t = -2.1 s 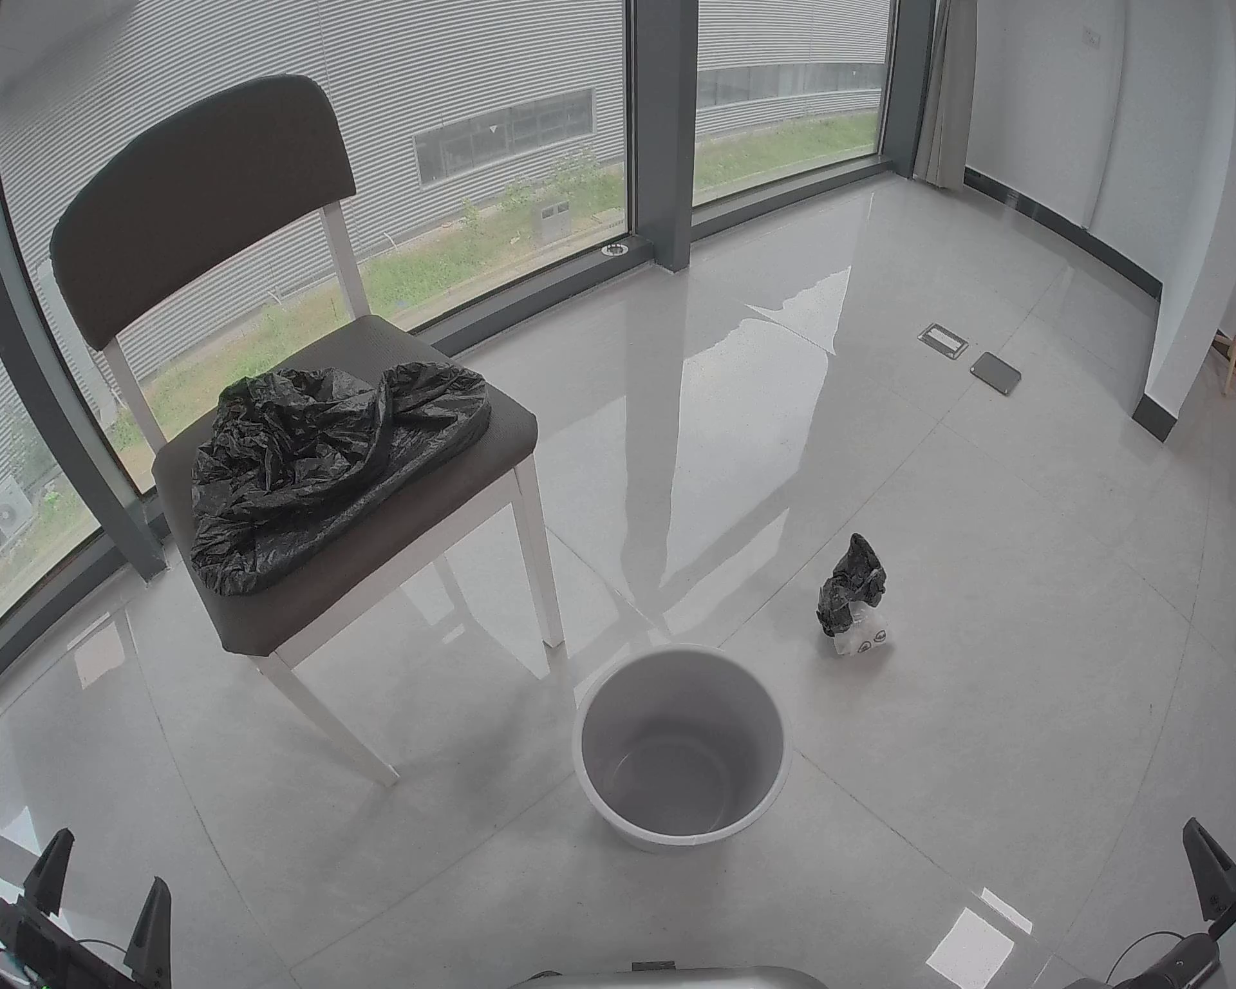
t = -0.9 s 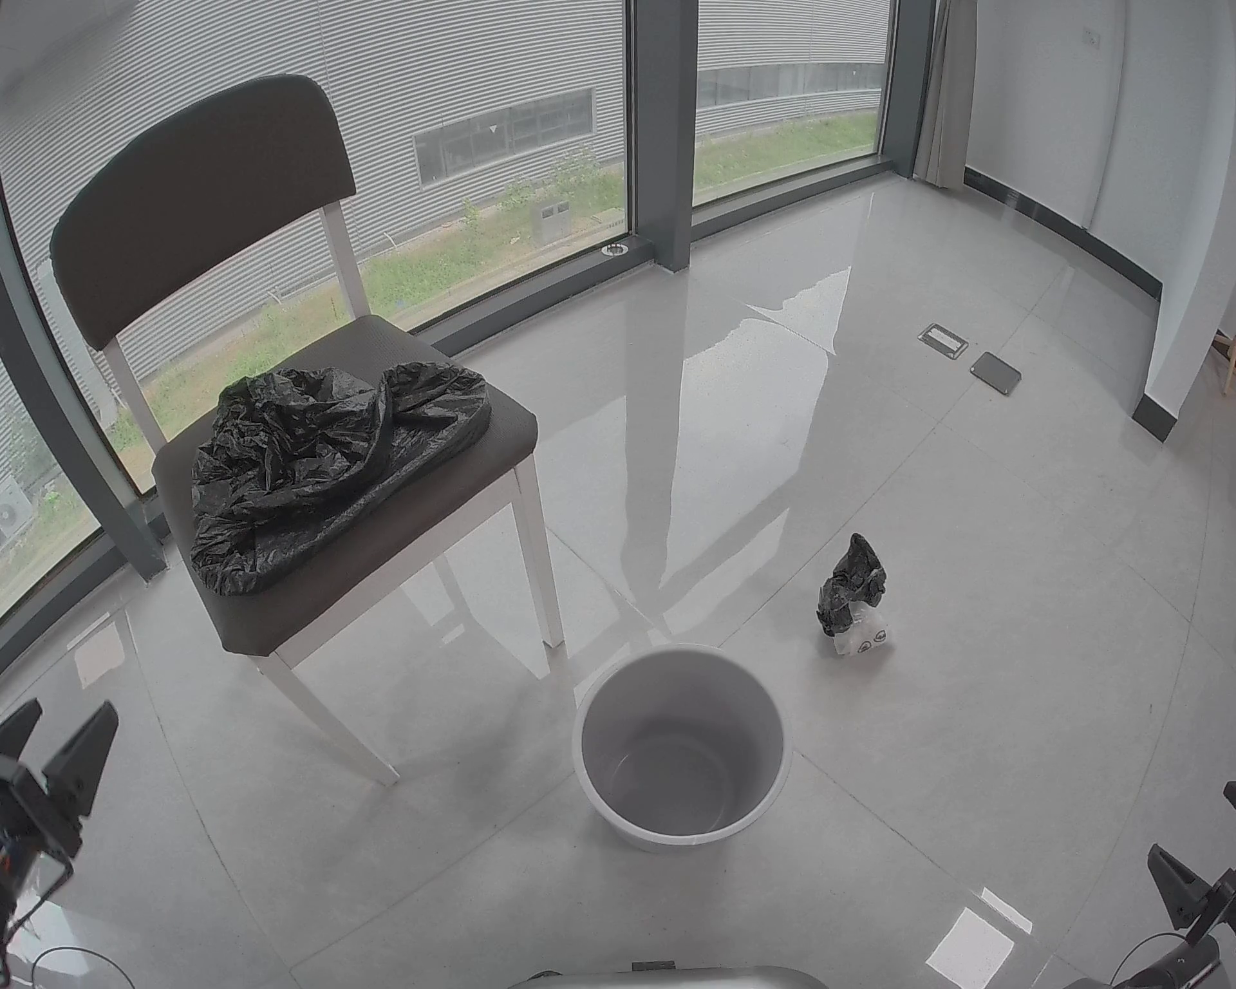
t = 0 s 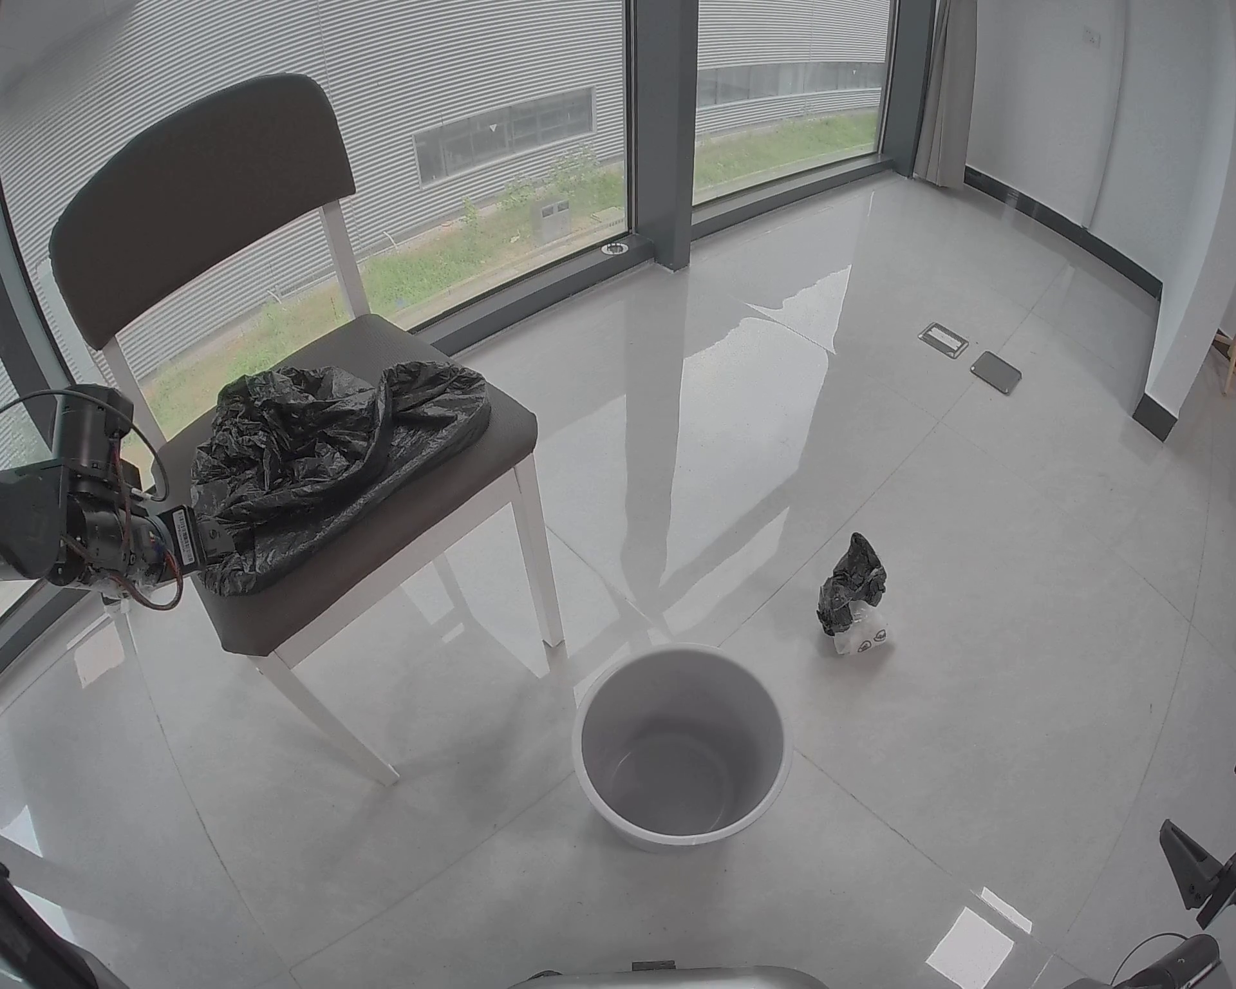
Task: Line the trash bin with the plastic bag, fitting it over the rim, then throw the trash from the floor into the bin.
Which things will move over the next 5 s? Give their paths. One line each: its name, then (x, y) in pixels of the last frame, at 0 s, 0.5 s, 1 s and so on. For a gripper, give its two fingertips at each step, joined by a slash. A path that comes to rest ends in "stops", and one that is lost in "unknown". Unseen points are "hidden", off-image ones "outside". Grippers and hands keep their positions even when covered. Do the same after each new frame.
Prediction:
black plastic bag: (322, 462) (322, 462) (330, 456) (346, 481) (361, 506) (383, 426) (444, 355) (475, 342) (488, 329) (503, 367) (543, 473)
robot's left gripper: (154, 579)/(232, 549) (201, 572)/(239, 552) (222, 532)/(226, 529) (279, 384)/(284, 381) (272, 327)/(278, 324) (314, 207)/(321, 202) (376, 119)/(383, 113) (420, 87)/(427, 80) (428, 65)/(435, 58) (420, 77)/(427, 70) (439, 283)/(447, 280)
robot's right gripper: (1171, 817)/outside (1179, 799)/outside (1198, 764)/outside (1137, 714)/(1202, 644) (955, 666)/(1040, 606) (782, 657)/(888, 598) (653, 642)/(768, 583) (582, 590)/(698, 542) (562, 555)/(675, 515) (619, 566)/(624, 564) (708, 663)/(712, 660)

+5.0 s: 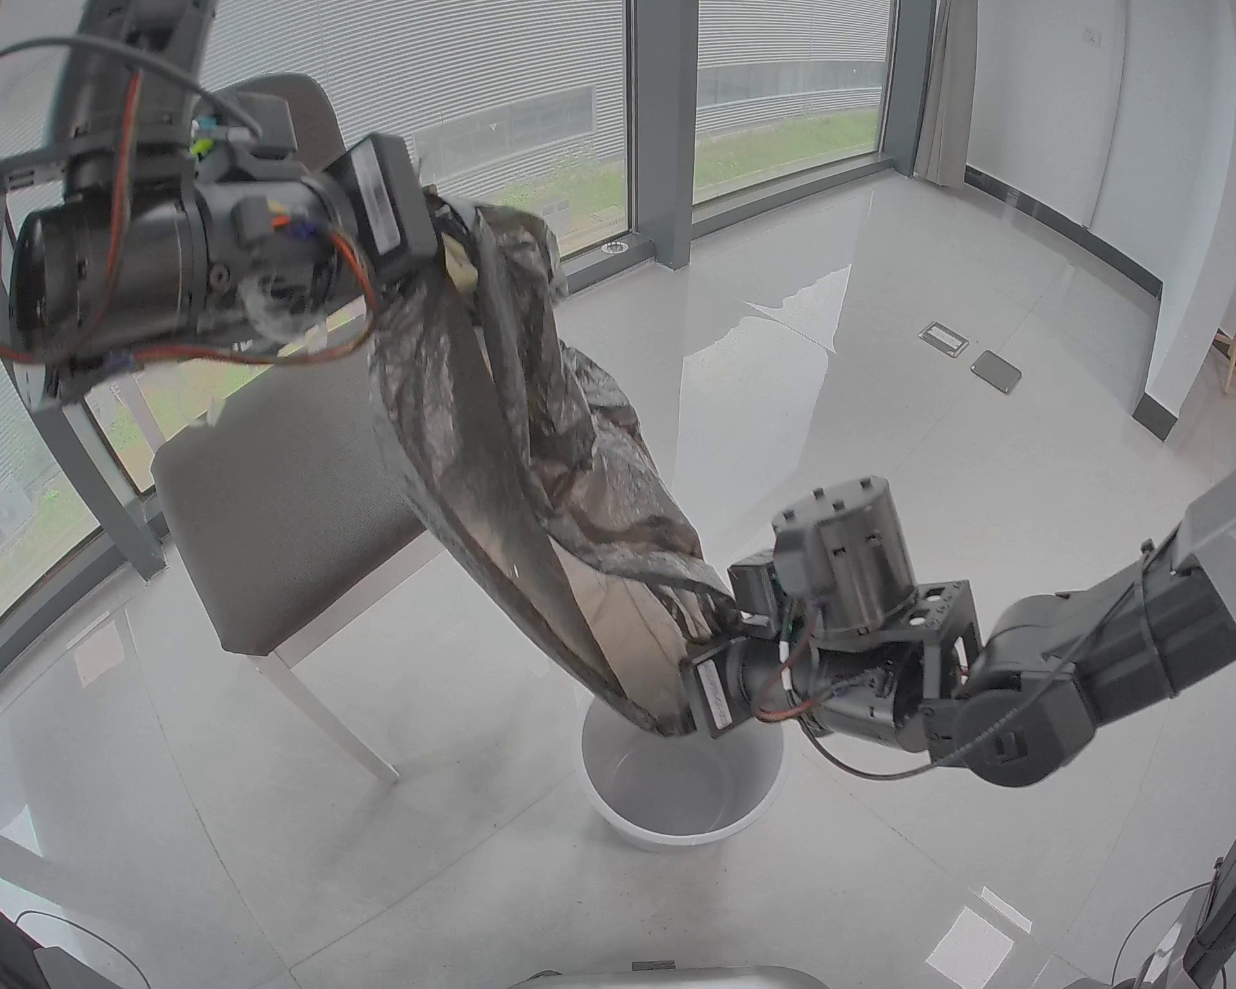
black plastic bag: (543, 473) (627, 665) (699, 743) (730, 768) (733, 758) (734, 735) (723, 752) (706, 797) (704, 775) (701, 749) (690, 757)
round gray trash bin: (682, 748) (682, 748) (682, 748) (681, 730) (679, 700) (678, 688) (679, 711) (682, 748) stops
robot's left gripper: (439, 283)/(447, 280) (539, 577)/(547, 578) (622, 654)/(629, 655) (655, 629)/(661, 628) (647, 630)/(653, 629) (631, 600)/(636, 599) (617, 618)/(623, 617) (583, 701)/(589, 701) (581, 703)/(587, 703) (579, 681)/(585, 680) (572, 702)/(578, 702)
robot's right gripper: (708, 663)/(712, 660) (816, 800)/(820, 797) (855, 807)/(859, 805) (864, 816)/(868, 814) (861, 812)/(865, 810) (863, 771)/(867, 769) (854, 779)/(857, 777) (840, 821)/(844, 819) (839, 788)/(843, 786) (833, 762)/(836, 760) (810, 779)/(830, 769)

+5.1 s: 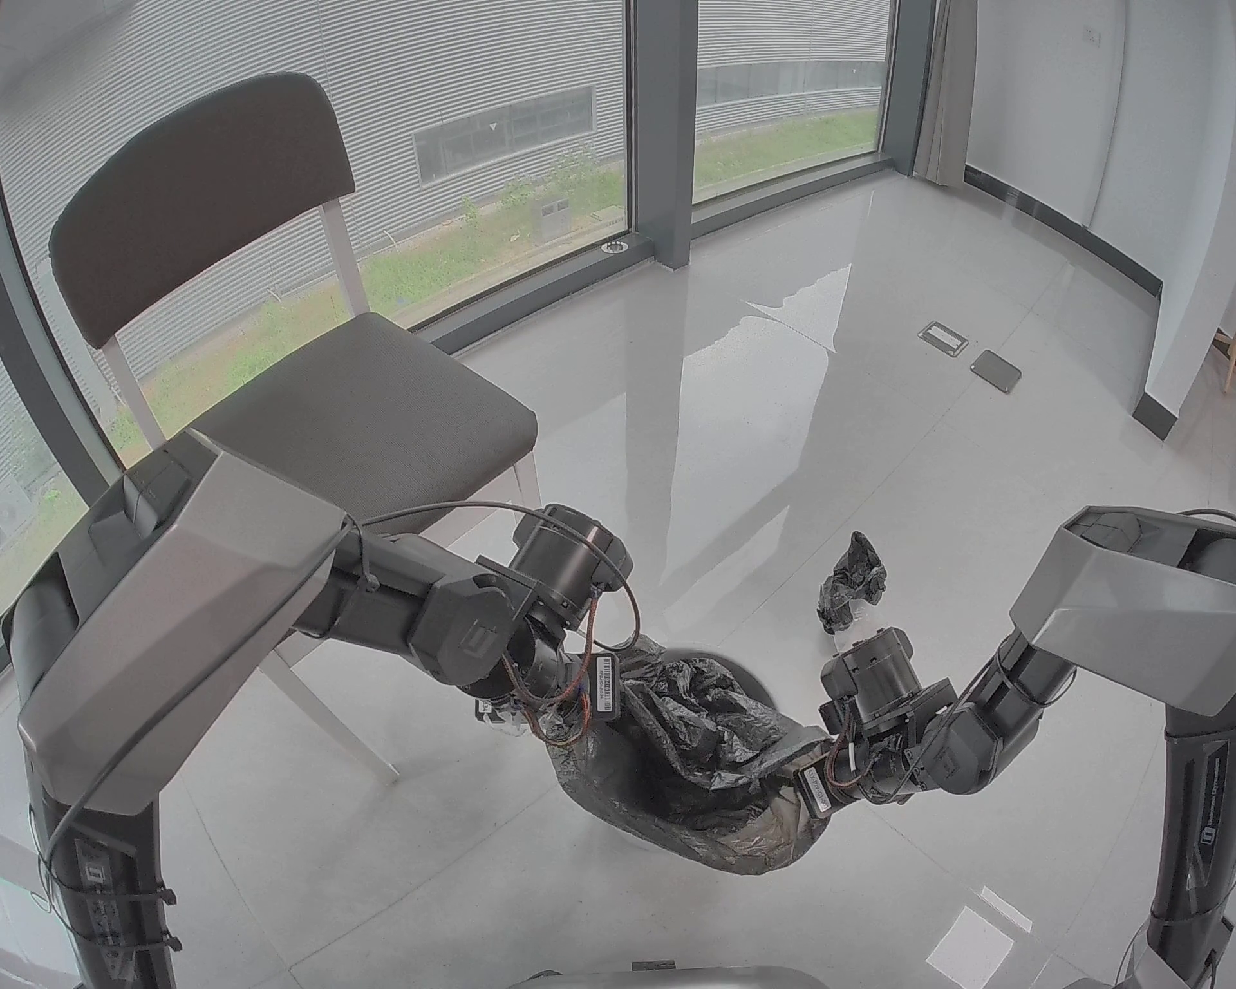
black plastic bag: (688, 759) (674, 751) (678, 753) (668, 761) (668, 761) (668, 760) (669, 757) (677, 739) (684, 724) stops
robot's left gripper: (572, 702)/(577, 702) (556, 682)/(561, 682) (515, 677)/(597, 672) (483, 644)/(587, 632) (460, 589)/(571, 571) (446, 554)/(562, 531) (442, 551)/(558, 528) (426, 563)/(544, 540) (415, 571)/(533, 549) (411, 575)/(529, 554) (401, 589)/(520, 570)
robot's right gripper: (795, 786)/(845, 761) (780, 764)/(860, 724) (723, 761)/(800, 706) (695, 789)/(762, 721) (668, 804)/(727, 733) (674, 775)/(721, 721) (701, 723)/(703, 721) (722, 625)/(724, 623) (738, 593)/(740, 591) (706, 615)/(773, 564) (705, 624)/(771, 574)

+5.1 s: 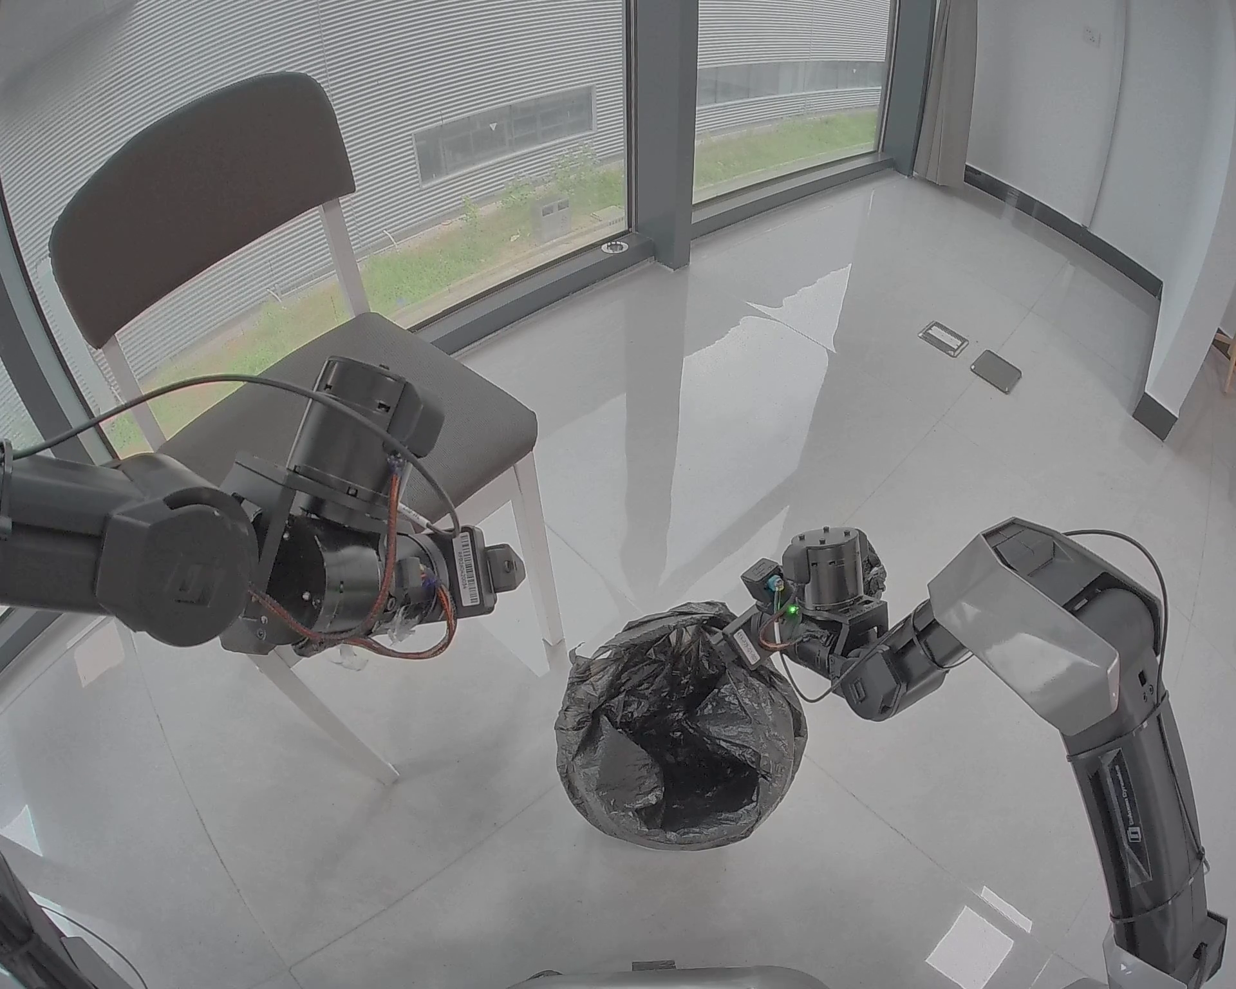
robot's left gripper: (397, 595)/(516, 576) (385, 597)/(505, 578) (379, 603)/(499, 585) (370, 612)/(490, 594) (370, 617)/(490, 611) (477, 593)/(591, 612) (557, 606)/(654, 630) (559, 618)/(648, 641) (566, 639)/(653, 664) (606, 648)/(612, 650) (593, 631)/(597, 632)
robot's right gripper: (714, 620)/(779, 571) (735, 599)/(800, 557) (702, 598)/(770, 557) (683, 675)/(751, 629) (718, 594)/(792, 551) (823, 548)/(901, 502) (885, 527)/(966, 478) (896, 521)/(978, 471) (903, 521)/(984, 472) stops

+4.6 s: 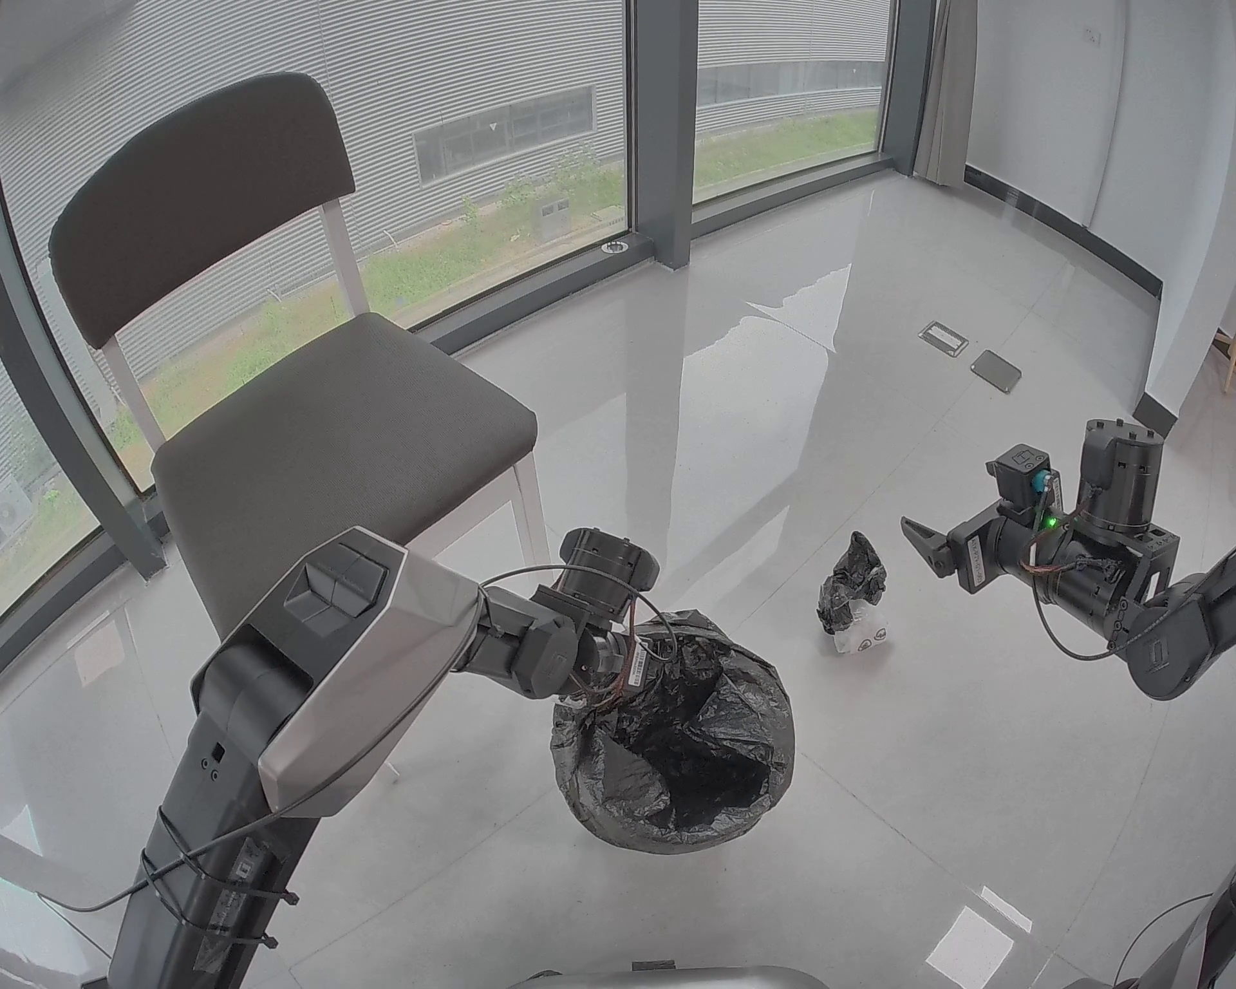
robot's left gripper: (605, 648)/(610, 649) (591, 626)/(595, 627) (568, 622)/(573, 622) (528, 626)/(612, 629) (533, 644)/(617, 649) (523, 658)/(603, 662) (527, 635)/(610, 638) (515, 625)/(604, 624) (525, 536)/(627, 530) (501, 469)/(612, 454) (445, 450)/(557, 426)
robot's right gripper: (907, 521)/(988, 471) (908, 530)/(988, 478) (909, 537)/(988, 483) (919, 541)/(997, 488) (925, 544)/(1001, 490) (926, 550)/(1002, 495) (926, 552)/(1002, 497) (938, 568)/(1012, 519) (928, 527)/(998, 497) (884, 506)/(951, 499) (850, 564)/(911, 560)

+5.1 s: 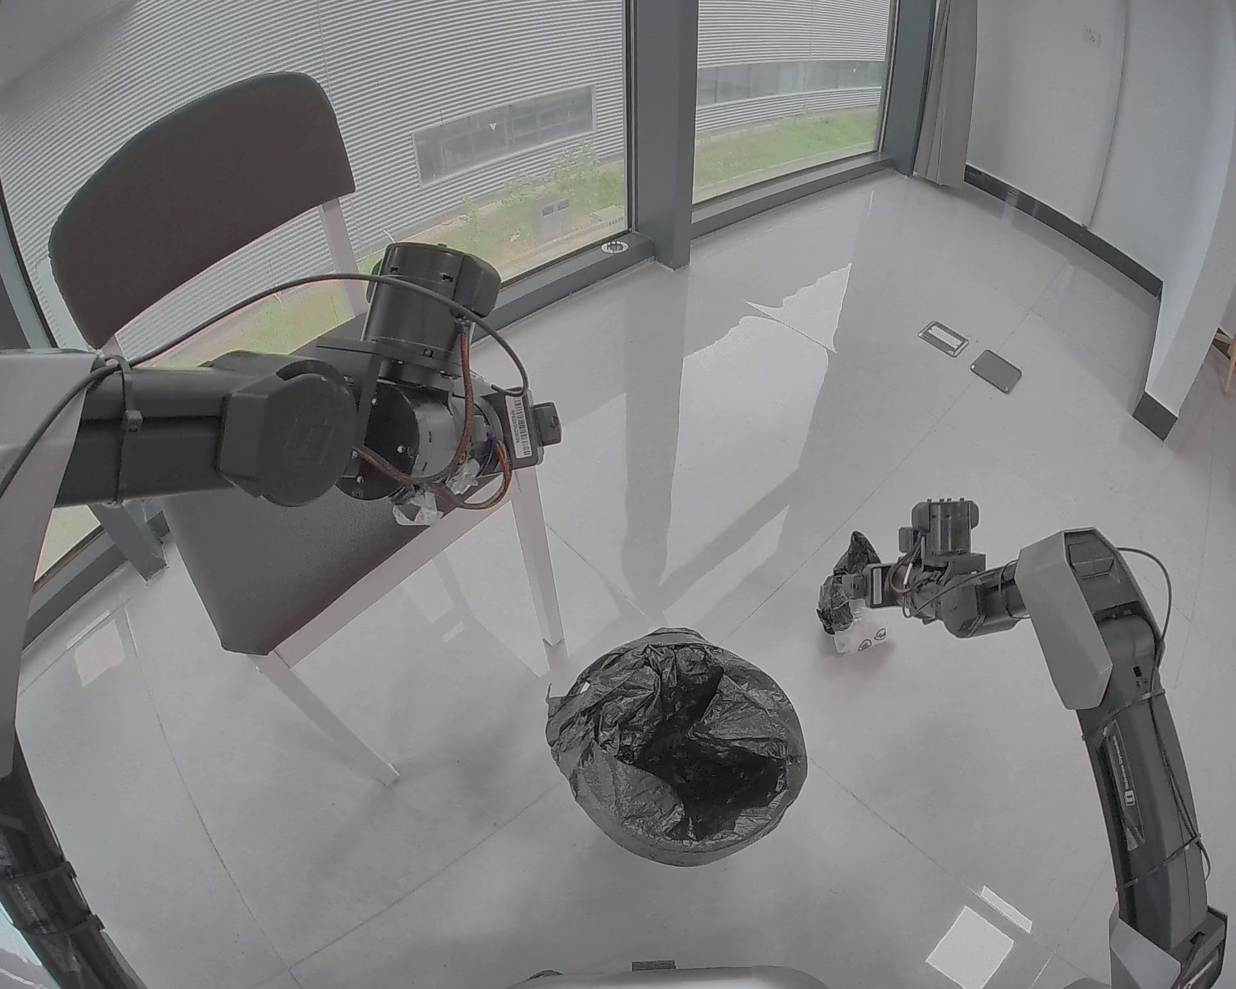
black plastic bag: (678, 748) (678, 748) (678, 748) (678, 748) (678, 748) (678, 748) (681, 785) (684, 807) stops
round gray trash bin: (693, 759) (693, 759) (693, 759) (693, 759) (693, 759) (693, 759) (696, 795) (699, 817) stops
robot's left gripper: (437, 453)/(549, 430) (428, 457)/(541, 434) (432, 447)/(545, 422) (448, 424)/(567, 401) (466, 407)/(594, 383) (461, 393)/(590, 368) (471, 399)/(599, 375) (461, 389)/(588, 362) (447, 381)/(573, 351) stops
robot's right gripper: (848, 587)/(908, 583) (852, 617)/(910, 610) (844, 651)/(900, 638) (853, 657)/(910, 644) (881, 515)/(941, 498) (925, 399)/(990, 377) (943, 481)/(1007, 457) (906, 577)/(965, 555) (872, 598)/(928, 579) (857, 605)/(912, 588) (883, 605)/(886, 605)

